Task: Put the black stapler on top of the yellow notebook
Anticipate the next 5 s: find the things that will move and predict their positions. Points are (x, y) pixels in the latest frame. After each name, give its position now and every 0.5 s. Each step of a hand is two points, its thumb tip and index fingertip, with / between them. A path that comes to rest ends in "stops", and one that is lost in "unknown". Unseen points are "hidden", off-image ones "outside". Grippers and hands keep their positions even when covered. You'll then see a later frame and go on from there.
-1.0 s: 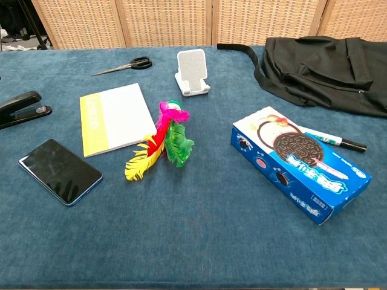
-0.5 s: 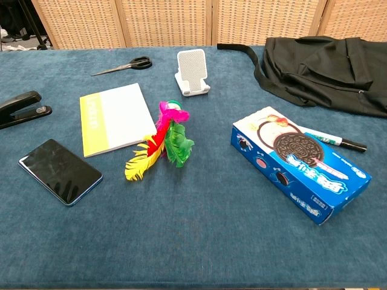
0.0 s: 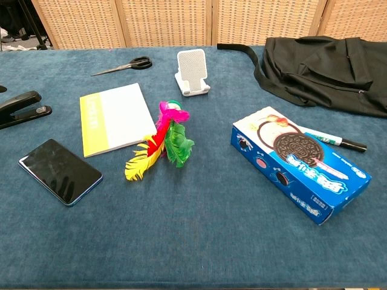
black stapler: (21, 110) (21, 110) (21, 110) (21, 110) (21, 110) (21, 110) (21, 111) (13, 114) (27, 97) (51, 82) (81, 84)
robot hand: (0, 142)/(7, 89) (0, 132)/(6, 75) (4, 130)/(19, 72) (19, 132)/(36, 77) (21, 133)/(36, 81) (26, 129)/(39, 95) (24, 120)/(33, 98) (19, 118)/(24, 103) (30, 100)/(35, 84) (53, 86)/(59, 70) (82, 88)/(90, 73)

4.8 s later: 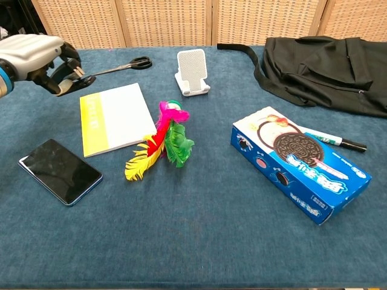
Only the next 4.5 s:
black stapler: (70, 78) (96, 94) (106, 107) (104, 113) stops
robot hand: (72, 82)/(79, 66) (98, 97)/(107, 83) (108, 110)/(117, 96) (105, 116)/(115, 102) (102, 116)/(119, 91) (100, 112)/(124, 71) (89, 101)/(113, 50) (47, 95)/(67, 36) (0, 115)/(19, 59) outside

